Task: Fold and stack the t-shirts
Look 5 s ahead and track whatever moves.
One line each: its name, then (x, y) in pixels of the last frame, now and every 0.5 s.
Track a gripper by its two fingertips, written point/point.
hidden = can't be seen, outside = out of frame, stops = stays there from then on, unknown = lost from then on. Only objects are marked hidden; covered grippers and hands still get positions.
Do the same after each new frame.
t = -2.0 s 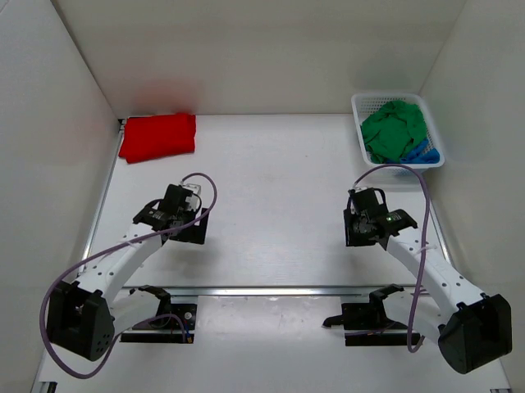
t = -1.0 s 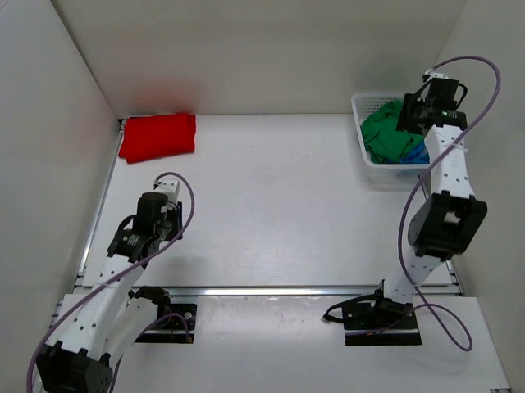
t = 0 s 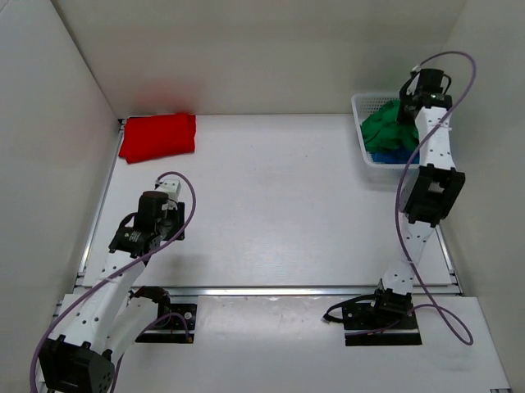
green t-shirt: (393, 127) (357, 161) (294, 234) (275, 258) (275, 258) (275, 258) (278, 257) (278, 257) (279, 252) (282, 228) (280, 189)
robot's left gripper: (169, 227)/(184, 228) (166, 224)/(183, 225) (166, 223)/(179, 224) (181, 222)/(198, 224) (257, 213)/(263, 213) (285, 227)/(296, 227) (293, 233)/(294, 233) (282, 226)/(282, 226) (261, 179)/(261, 179) (188, 131)/(188, 131) (152, 111)/(152, 111)
robot's right gripper: (400, 120)/(400, 120) (425, 45)/(425, 45) (272, 183)/(280, 180) (300, 189)/(313, 186) (321, 225)/(329, 226) (323, 226)/(331, 227) (321, 228)/(329, 229) (316, 235)/(325, 236) (302, 262)/(305, 262) (349, 186)/(349, 186) (387, 163)/(387, 163)

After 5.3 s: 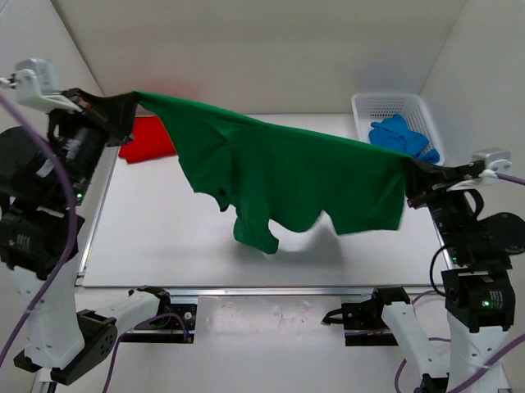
green t-shirt: (279, 168) (262, 187) (254, 199) (254, 201) (254, 201) (261, 193) (263, 187) (264, 186) (264, 186) (264, 191) (263, 201)
robot's left gripper: (128, 92)/(128, 92) (172, 72)/(172, 72) (194, 119)/(208, 118) (182, 193)/(197, 192) (195, 220)/(207, 220) (209, 202)/(212, 202) (196, 198)/(205, 197) (201, 231)/(210, 229) (214, 224)/(215, 224) (211, 231)/(211, 231) (197, 250)/(197, 250)
robot's right gripper: (406, 153)/(406, 153) (335, 136)/(335, 136) (309, 127)/(326, 121) (332, 204)/(349, 204) (329, 241)/(345, 243) (344, 225)/(344, 225) (346, 216)/(346, 216) (346, 222)/(346, 222) (338, 227)/(356, 229) (344, 241)/(344, 241) (345, 243)/(345, 243)

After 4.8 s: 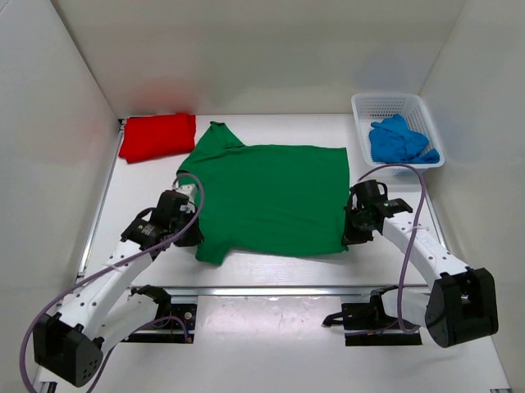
green t-shirt: (264, 197) (263, 205) (261, 197) (260, 191) (259, 190) (259, 190) (259, 192) (262, 210) (262, 214) stops
robot's left gripper: (203, 239)/(203, 239) (196, 243)/(196, 243) (198, 219)/(198, 219) (202, 198)/(202, 198) (192, 174)/(204, 170) (195, 204)/(205, 202) (199, 216)/(210, 216) (199, 247)/(208, 248) (182, 189)/(196, 188) (183, 162)/(198, 162) (188, 163)/(204, 163)
robot's right gripper: (344, 242)/(344, 242) (348, 249)/(348, 249) (348, 235)/(348, 235) (345, 223)/(345, 223) (343, 193)/(350, 195) (342, 213)/(343, 213) (326, 220)/(326, 220) (334, 241)/(334, 241) (329, 220)/(331, 220) (331, 205)/(333, 205) (329, 191)/(332, 191)

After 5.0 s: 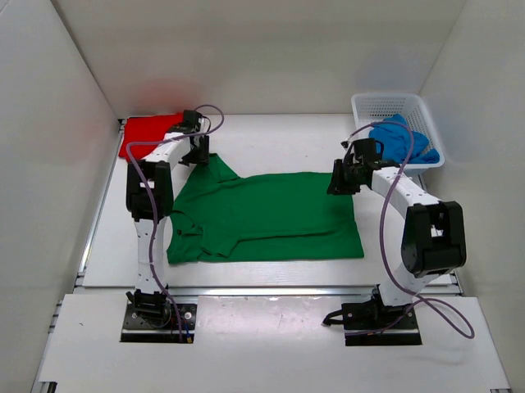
green t-shirt: (262, 214) (262, 214) (262, 214) (262, 214) (263, 219) (264, 228) (265, 230) (265, 230) (265, 231) (271, 222) (273, 208)
robot's left gripper: (188, 163)/(204, 163) (201, 163)/(201, 163) (202, 163)/(202, 163) (200, 164)/(200, 164) (193, 161)/(193, 161) (186, 203)/(186, 203) (185, 217)/(185, 217) (179, 220)/(184, 220) (181, 211)/(185, 211) (209, 222)/(211, 221) (252, 153)/(252, 153)
robot's right gripper: (329, 191)/(332, 191) (331, 173)/(346, 176) (334, 168)/(345, 170) (340, 169)/(340, 169) (341, 163)/(341, 163) (347, 200)/(347, 200) (348, 208)/(348, 208) (348, 209)/(349, 209) (348, 198)/(353, 198) (334, 207)/(334, 207) (314, 233)/(314, 233)

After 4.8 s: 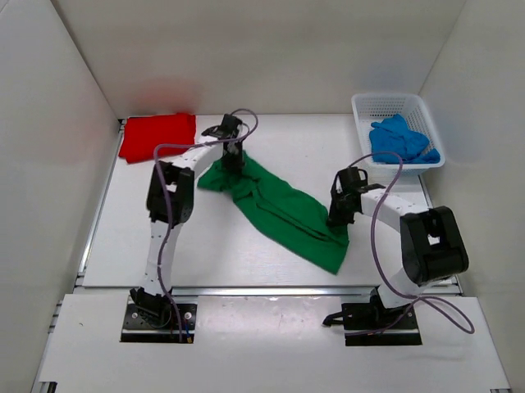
green t-shirt: (280, 210) (264, 206) (259, 203) (258, 202) (258, 202) (258, 203) (257, 207) (256, 210) (256, 196) (255, 184) (255, 183)
robot's left gripper: (240, 171)/(241, 171) (250, 150)/(251, 150) (250, 145)/(251, 145) (236, 149)/(244, 147) (217, 263)/(229, 263) (227, 267)/(240, 266) (235, 275)/(235, 275) (228, 281)/(228, 281) (228, 232)/(228, 232) (221, 189)/(227, 186) (219, 226)/(227, 221)
robot's right gripper: (327, 223)/(327, 223) (283, 246)/(283, 246) (280, 249)/(280, 249) (298, 226)/(300, 226) (295, 255)/(307, 257) (289, 262)/(295, 263) (289, 271)/(289, 271) (292, 283)/(292, 283) (287, 237)/(287, 237) (281, 170)/(289, 171) (294, 224)/(302, 226)

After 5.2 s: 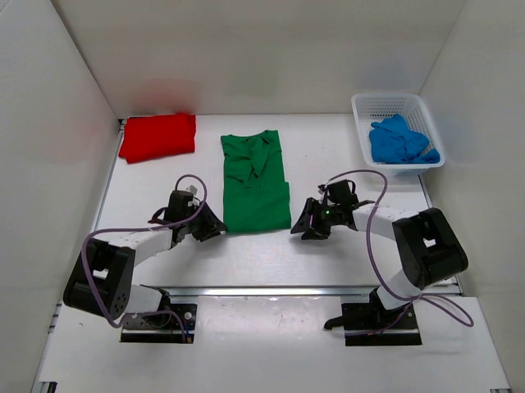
green t-shirt: (255, 183) (255, 183) (255, 189) (259, 218) (259, 223) (260, 203) (262, 187) (263, 187) (262, 186) (228, 160) (188, 130)
robot's left gripper: (220, 232)/(228, 227) (222, 231)/(230, 224) (224, 232)/(224, 232) (217, 262)/(217, 262) (221, 272)/(221, 272) (223, 193)/(223, 193) (221, 152)/(231, 145) (223, 185)/(237, 179) (238, 186)/(238, 186) (209, 137)/(210, 137) (174, 109)/(176, 109)
robot's right gripper: (292, 231)/(300, 235) (284, 221)/(292, 228) (286, 233)/(286, 233) (291, 273)/(291, 273) (295, 275)/(295, 275) (292, 194)/(292, 194) (294, 150)/(305, 155) (306, 166)/(317, 169) (319, 165)/(328, 168) (317, 165)/(324, 167) (311, 161)/(317, 163)

